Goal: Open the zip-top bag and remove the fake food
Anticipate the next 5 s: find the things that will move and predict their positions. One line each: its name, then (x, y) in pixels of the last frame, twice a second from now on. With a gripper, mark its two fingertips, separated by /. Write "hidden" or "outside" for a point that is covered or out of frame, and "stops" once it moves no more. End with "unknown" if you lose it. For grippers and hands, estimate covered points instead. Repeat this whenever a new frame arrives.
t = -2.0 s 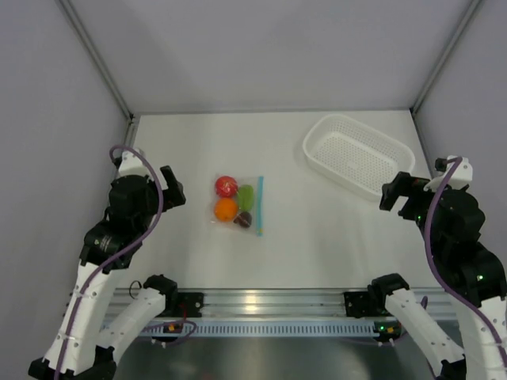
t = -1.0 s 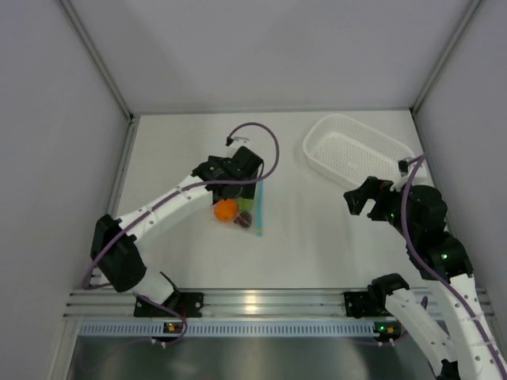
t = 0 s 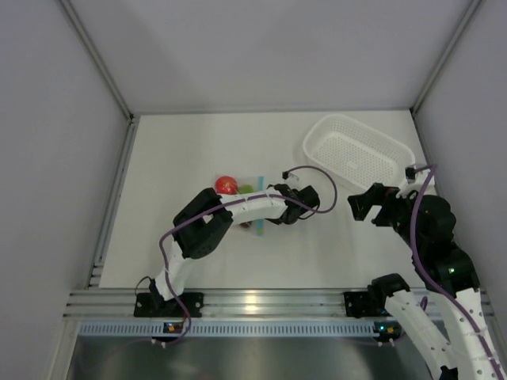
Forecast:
clear zip-top bag with blue seal: (238, 204) (240, 200) (243, 193) (268, 179) (267, 185) (256, 195) (257, 191) (258, 195) (278, 203) (294, 216) (296, 231)
red fake tomato: (226, 187) (227, 185) (230, 183) hidden hidden (244, 192) hidden (249, 193) (273, 207) (290, 223) (289, 238)
fake orange: hidden hidden (234, 207) (269, 196) (271, 196) (258, 206) (261, 199) (259, 203) (282, 218) (299, 233) (305, 245)
green fake starfruit: (246, 197) hidden hidden hidden (266, 184) (253, 190) (255, 185) (253, 188) (272, 193) (285, 205) (283, 221)
dark purple fake fig: (243, 219) (244, 216) (247, 211) (270, 193) (273, 192) (265, 199) (266, 196) (264, 198) (281, 205) (295, 218) (300, 231)
robot's left gripper: (255, 209)/(264, 214) (253, 209)/(257, 211) (257, 202)/(257, 202) (263, 170)/(263, 170) (266, 166)/(266, 166) (254, 176)/(254, 176) (248, 175)/(248, 175) (248, 174)/(248, 174) (254, 176)/(261, 170) (260, 174)/(284, 171) (295, 185)/(304, 211)
robot's right gripper: (350, 196)/(378, 198) (349, 197)/(377, 198) (341, 201)/(367, 201) (313, 201)/(333, 197) (272, 208)/(289, 197) (269, 192)/(281, 184) (262, 195)/(268, 190) (265, 191)/(265, 191) (279, 195)/(279, 195) (293, 207)/(294, 207) (299, 218)/(299, 218)

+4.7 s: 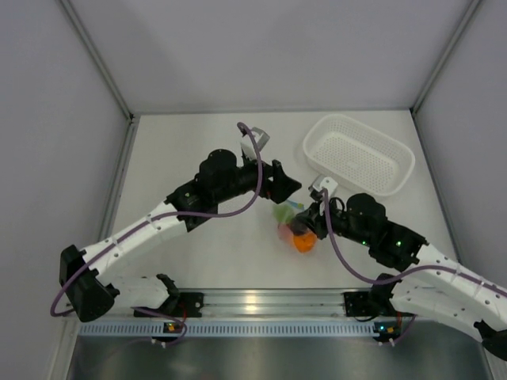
clear zip-top bag with blue seal: (295, 224) (297, 236) (296, 241) (294, 238) (299, 232) (307, 225) (312, 220) (318, 217) (319, 220) (314, 227) (307, 230)
red fake tomato: (288, 231) (289, 245) (288, 250) (289, 247) (296, 244) (303, 237) (308, 233) (316, 228) (317, 228) (311, 235) (306, 243)
fake orange: (303, 240) (306, 250) (307, 254) (310, 247) (319, 243) (328, 237) (335, 231) (341, 229) (340, 230) (333, 236) (330, 242)
green fake starfruit: (283, 213) (282, 228) (281, 233) (279, 232) (283, 231) (291, 223) (297, 218) (305, 213) (306, 214) (298, 223) (294, 228)
dark purple fake fig: (299, 226) (301, 236) (303, 240) (306, 235) (314, 229) (324, 221) (334, 215) (339, 214) (336, 219) (328, 224) (326, 225)
robot's left gripper: (278, 171)/(300, 184) (301, 195)/(301, 226) (306, 209)/(302, 226) (303, 217)/(303, 219) (298, 210)/(298, 212) (283, 202)/(283, 204) (271, 201)/(270, 203) (269, 201)/(269, 206) (278, 185)/(278, 196) (294, 199)/(293, 210) (298, 206)/(298, 211)
robot's right gripper: (297, 215)/(297, 215) (300, 225)/(300, 225) (299, 228)/(299, 228) (300, 226)/(300, 226) (307, 215)/(307, 215) (319, 208)/(319, 207) (339, 196)/(339, 196) (338, 197)/(338, 197) (327, 207)/(327, 207) (322, 211)/(322, 211) (321, 212)/(321, 211)

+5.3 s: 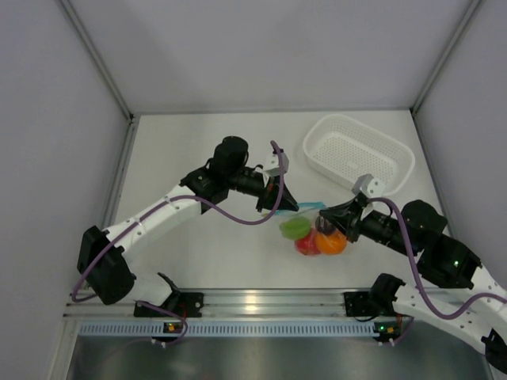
clear zip-top bag with blue seal: (307, 228) (284, 200) (266, 204) (269, 214) (282, 219) (289, 222) (287, 223) (283, 222) (278, 220) (271, 217) (270, 217)
red fake tomato: (307, 242) (275, 200) (248, 215) (253, 222) (269, 233) (279, 237) (277, 238) (273, 237) (267, 236) (259, 232) (258, 230)
fake orange: (331, 241) (297, 194) (269, 199) hidden (281, 215) (291, 215) (289, 216) (282, 216) (277, 216) (273, 215) hidden
green fake starfruit: (295, 227) (275, 206) (264, 216) (271, 224) (288, 228) (297, 230) (296, 228) (292, 228) (287, 228) (279, 227) (281, 227)
dark purple fake fig: (326, 224) (303, 193) (276, 195) (281, 202) (292, 207) hidden hidden hidden (290, 210) (280, 209) hidden
robot's left gripper: (298, 208)/(298, 208) (280, 185)/(280, 185) (263, 185)/(263, 185) (276, 198)/(276, 198) (283, 198)/(283, 198) (290, 203)/(290, 203) (288, 207)/(288, 207) (289, 211)/(289, 211) (273, 204)/(273, 204) (270, 206)/(270, 206) (270, 208)/(270, 208)
robot's right gripper: (320, 210)/(320, 209) (312, 199)/(323, 193) (300, 198)/(322, 196) (283, 201)/(294, 201) (288, 208)/(298, 206) (293, 205)/(308, 200) (292, 213)/(306, 207) (285, 210)/(298, 206) (284, 209)/(298, 205) (273, 208)/(289, 202) (272, 205)/(284, 201)

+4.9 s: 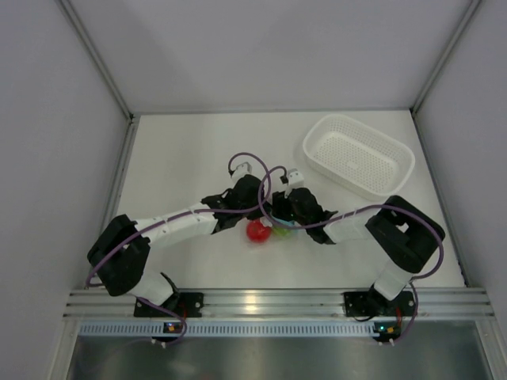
clear zip-top bag with blue seal: (270, 217) (268, 215) (265, 213) (262, 212) (258, 212) (257, 212) (257, 212) (257, 213) (254, 216) (251, 216) (247, 217)
red fake tomato: (258, 230) (255, 229) (251, 228) (247, 227) (241, 227) (240, 227) (240, 227) (240, 227) (238, 229) (236, 230) (231, 232)
green fake starfruit: (281, 227) (277, 226) (272, 223) (266, 223) (260, 223) (259, 222) (260, 222) (260, 223) (258, 225) (255, 226) (250, 229)
dark purple fake fig: hidden hidden (288, 205) (296, 194) hidden (345, 165) hidden (327, 156) (336, 152) (341, 153) (333, 152)
robot's left gripper: (270, 208)/(271, 208) (269, 208)/(269, 208) (266, 203)/(266, 203) (261, 203)/(261, 203) (260, 199)/(260, 199) (259, 197)/(259, 197) (258, 197)/(258, 197) (260, 198)/(260, 198) (259, 202)/(259, 202) stops
robot's right gripper: (272, 206)/(285, 202) (274, 206)/(286, 202) (279, 208)/(291, 203) (301, 191)/(314, 187) (341, 157)/(355, 158) (338, 156)/(358, 159) (311, 165)/(326, 165) (271, 204)/(280, 202) (261, 213)/(269, 213) (256, 219)/(261, 219) (253, 220)/(254, 220)

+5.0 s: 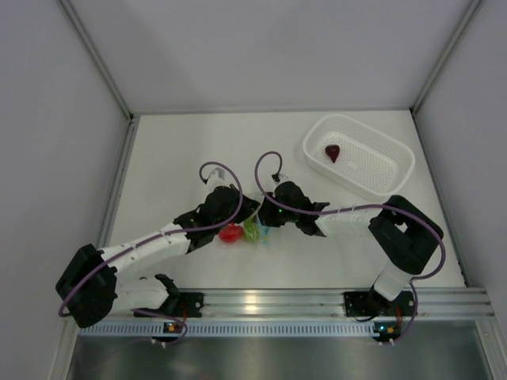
red fake tomato: (231, 232) (230, 231) (230, 229) (229, 225) (228, 224) (230, 225) (238, 228) (239, 228) stops
fake orange: hidden hidden hidden (236, 201) (233, 200) (237, 201) (244, 203) stops
green fake starfruit: (250, 229) (249, 229) (248, 228) (246, 227) (246, 227) (250, 225) (257, 222) (261, 220) (266, 217) (269, 211) (300, 184)
robot's right gripper: (253, 220)/(254, 221) (250, 221)/(261, 223) (247, 220)/(259, 223) (241, 222)/(257, 225) (243, 220)/(251, 221) (247, 221)/(255, 222) (257, 221)/(266, 221) (255, 219)/(264, 218) (263, 218)/(272, 217) (269, 213)/(278, 212) (298, 186)/(308, 187)

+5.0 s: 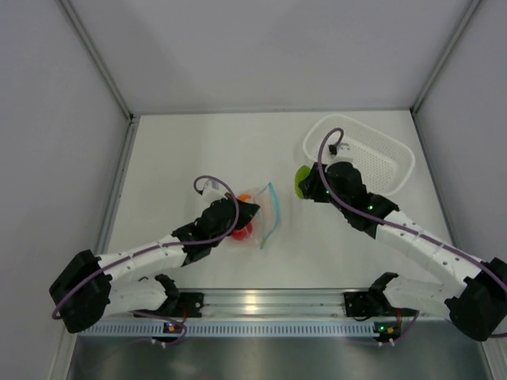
clear zip-top bag with blue seal: (254, 215) (254, 216) (261, 216) (265, 212) (268, 210) (269, 212) (270, 212) (268, 216) (268, 220) (283, 219) (292, 225)
red fake tomato: (242, 230) (238, 230) (252, 236) (257, 231) (261, 229) (261, 233) (263, 232) (261, 233) (264, 237) (285, 231) (299, 239)
fake orange: (244, 204) (242, 206) (256, 214) (262, 208) (266, 207) (265, 210) (267, 210) (264, 212) (263, 215) (279, 209) (293, 217)
green fake starfruit: (303, 182) (354, 156) (370, 168) (369, 177) hidden (370, 179) stops
robot's right gripper: (301, 184)/(311, 184) (353, 154)/(363, 158) (368, 164)/(377, 168) (363, 160)/(382, 168) (319, 164)/(328, 166) (276, 189)/(283, 189) (267, 193)/(273, 193) (261, 202)/(265, 202) (266, 201)/(269, 201) (300, 194)/(303, 194) (303, 206)/(309, 204)

